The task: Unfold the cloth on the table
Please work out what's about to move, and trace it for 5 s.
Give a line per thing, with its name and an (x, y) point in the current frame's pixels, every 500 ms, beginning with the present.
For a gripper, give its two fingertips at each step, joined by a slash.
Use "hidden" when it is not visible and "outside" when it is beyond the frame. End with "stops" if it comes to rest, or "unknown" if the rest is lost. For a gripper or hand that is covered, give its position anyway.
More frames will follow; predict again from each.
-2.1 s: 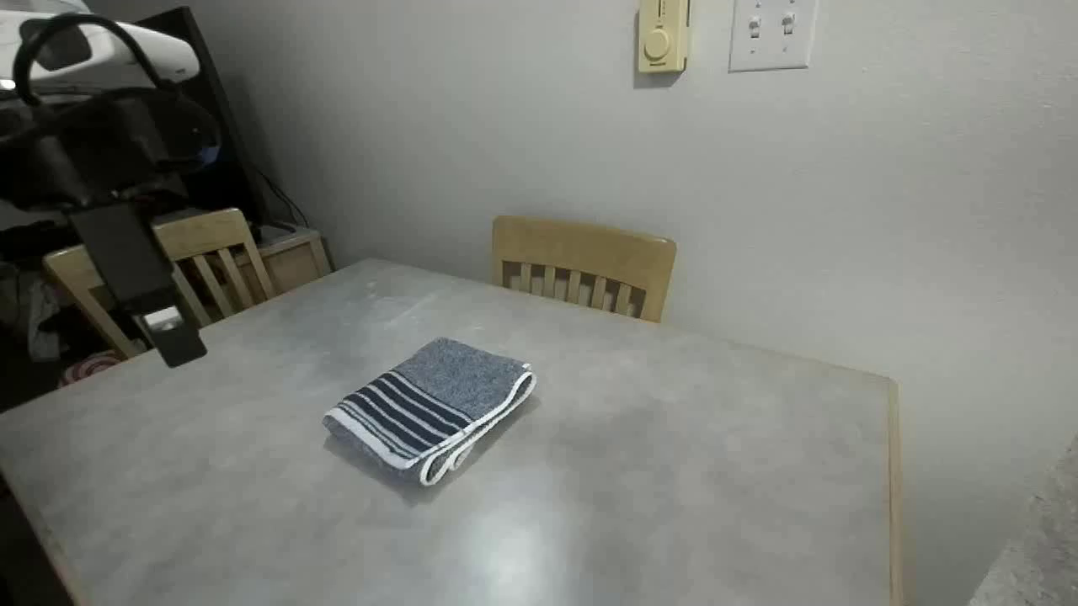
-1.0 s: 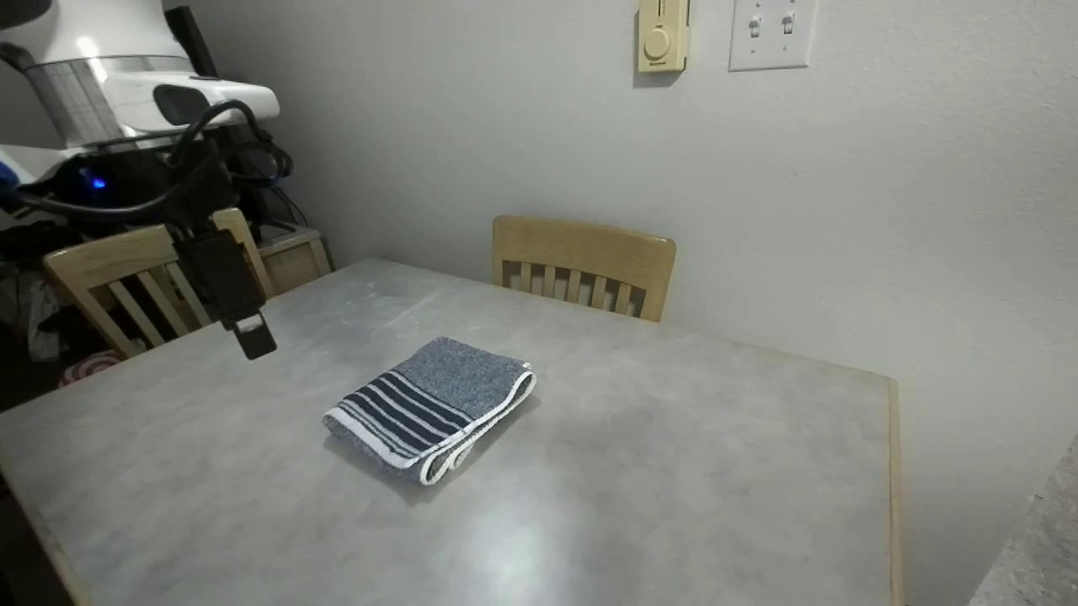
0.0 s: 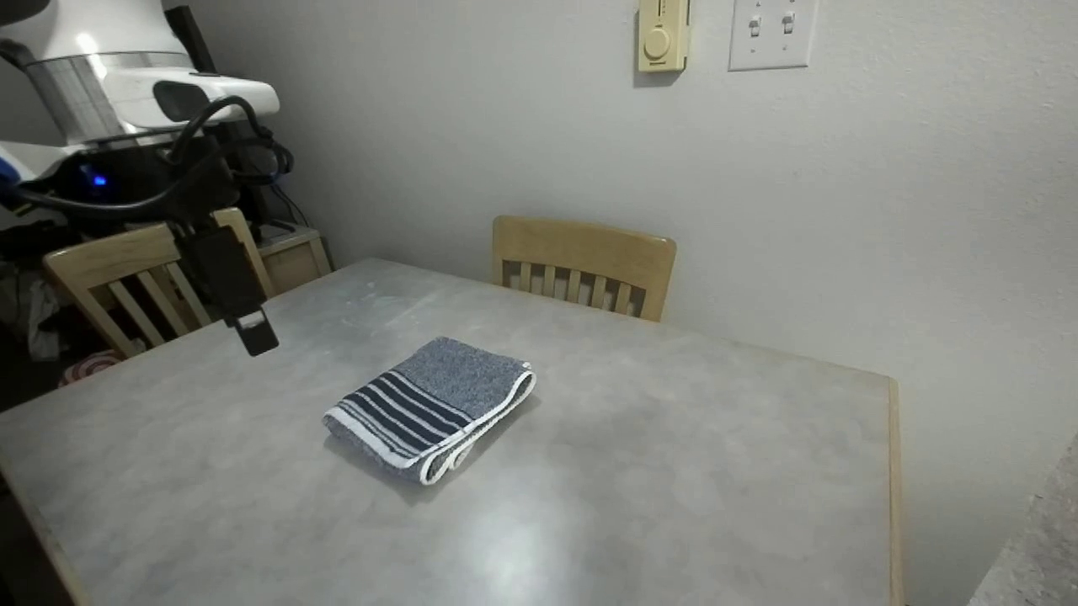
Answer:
gripper: (268, 345)/(242, 322) (321, 348)/(298, 309) (384, 392)/(358, 347) (424, 417)/(392, 373) (422, 418)/(402, 372) (428, 439)/(433, 389) (421, 484)/(427, 434) (488, 504)/(459, 450) (489, 498)/(455, 448) (494, 487)/(443, 448) (466, 490)/(415, 446)

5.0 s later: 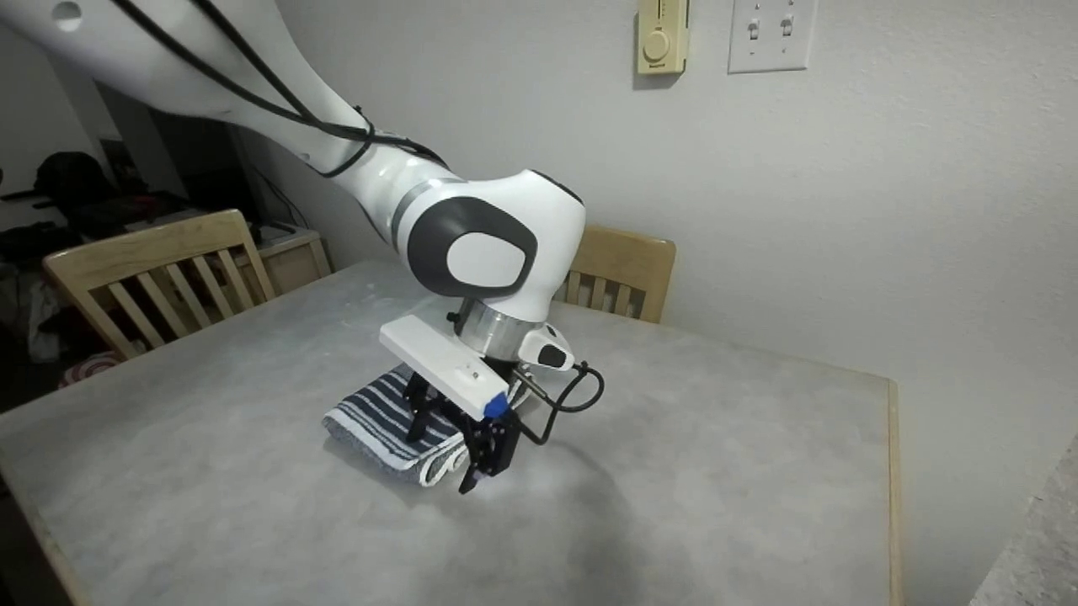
gripper: (466, 490)/(415, 446) (465, 484)/(420, 435) (463, 483)/(421, 433) (461, 480)/(429, 433) (452, 462)/(434, 436) (450, 463)/(432, 438) (439, 453)/(436, 449) (442, 445)/(440, 441) (434, 426)/(433, 423) (431, 406)/(430, 403) (420, 380)/(418, 378)

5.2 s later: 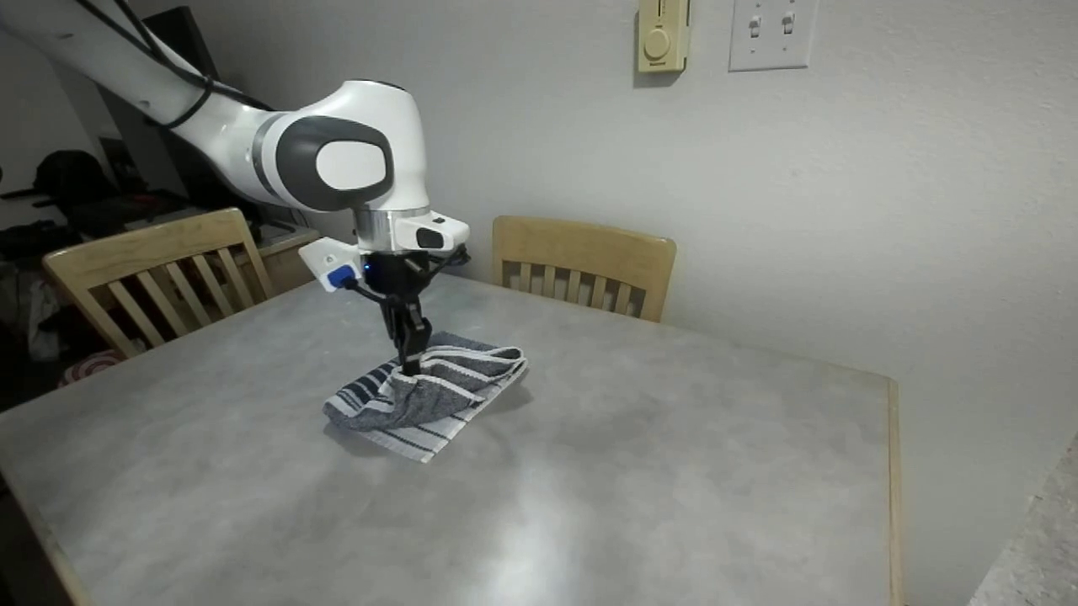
blue-grey striped towel: (426, 392) (424, 387) (429, 376) (430, 369) (428, 367) (427, 364) (433, 369) (447, 397) (448, 402) (454, 398) (457, 399)
gripper: (412, 375)/(411, 373) (403, 362)/(401, 361) (405, 330)/(405, 329) (395, 321)/(394, 320) (386, 312)/(385, 313) (385, 306)/(384, 307) (403, 315)/(402, 316) (450, 385)/(448, 384) (454, 426)/(448, 423) (477, 410)/(453, 402) (481, 392)/(451, 384)

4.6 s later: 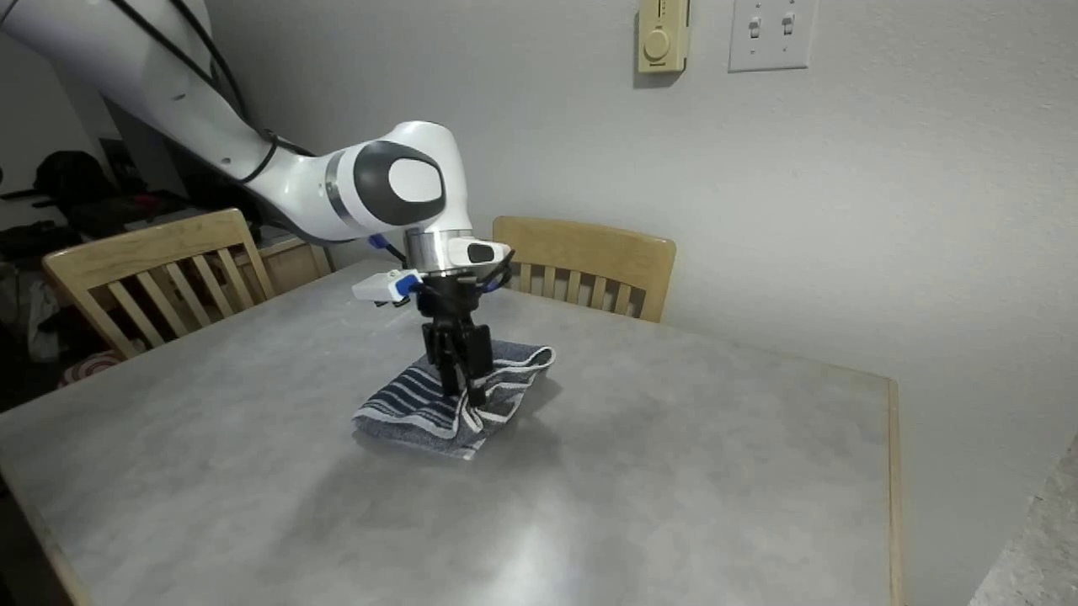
gripper: (478, 404)/(452, 396) (484, 393)/(453, 385) (513, 404)/(471, 390) (511, 410)/(463, 391) (497, 419)/(451, 399) (496, 433)/(454, 414) (492, 437)/(458, 421) (484, 435)/(462, 425) (474, 430)/(471, 429) (461, 403)/(459, 402) (423, 362)/(420, 361)

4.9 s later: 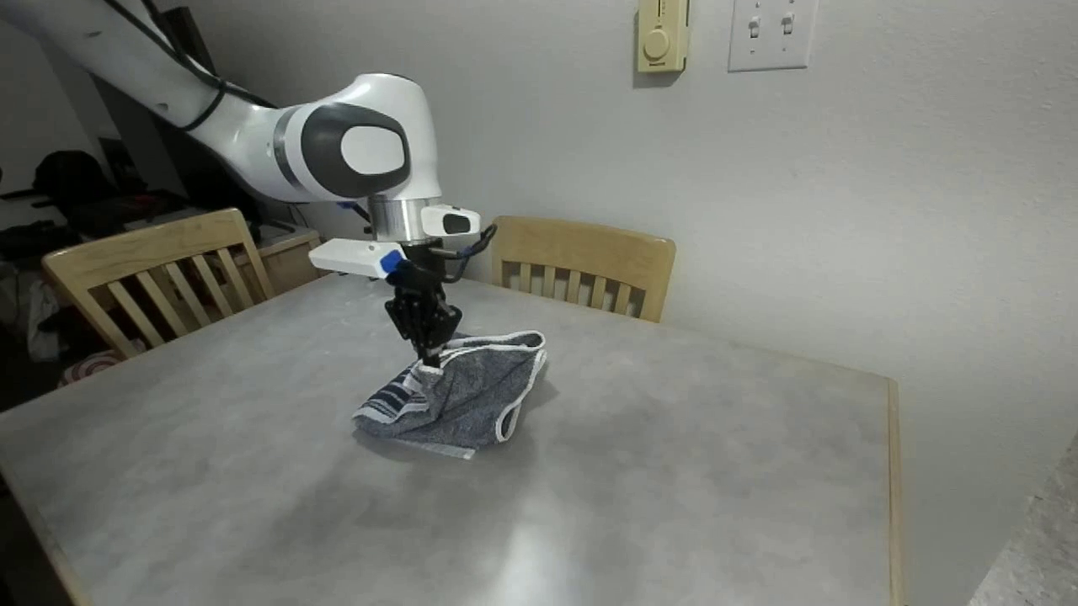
blue-grey striped towel: (458, 394) (453, 383) (445, 379) (436, 376) (429, 375) (422, 382) stops
gripper: (432, 371)/(430, 370) (405, 351)/(403, 351) (377, 349)/(374, 349) (356, 344)/(353, 344) (346, 345)/(343, 346) (329, 366)/(325, 366) (323, 370)/(319, 371) (328, 365)/(325, 366) stops

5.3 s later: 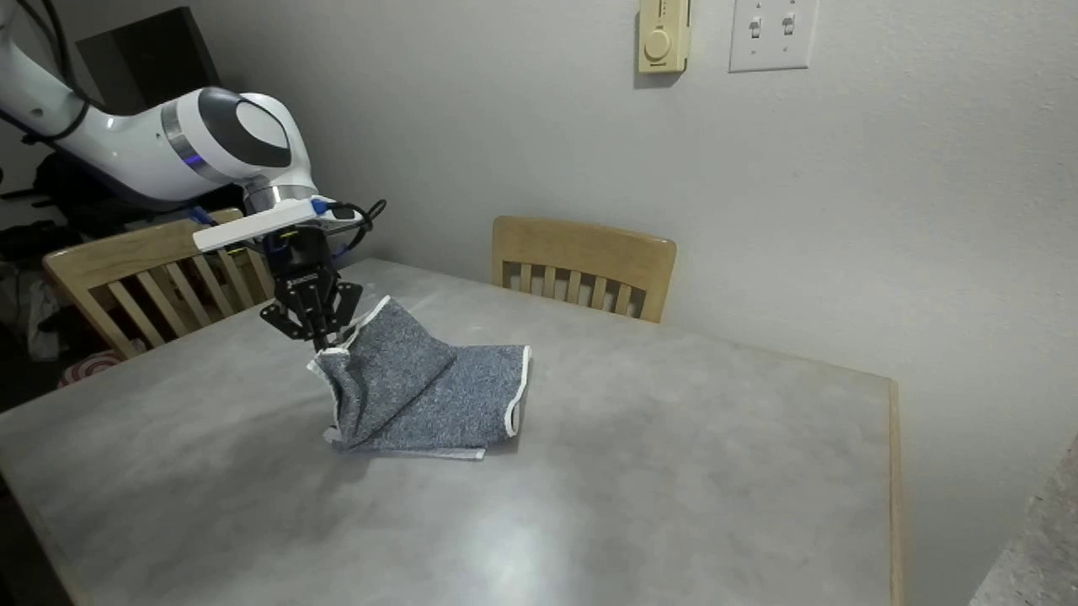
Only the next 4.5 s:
blue-grey striped towel: (418, 385) (414, 385) (409, 384) (404, 383) stops
gripper: (333, 362)/(330, 363) (326, 355)/(322, 356) (325, 349)/(322, 350) (333, 363)/(330, 364) (320, 346)/(317, 347) (319, 341)/(302, 345) (326, 334)/(281, 343) (320, 311)/(266, 322) (333, 319)/(278, 327) (340, 336)/(292, 341)

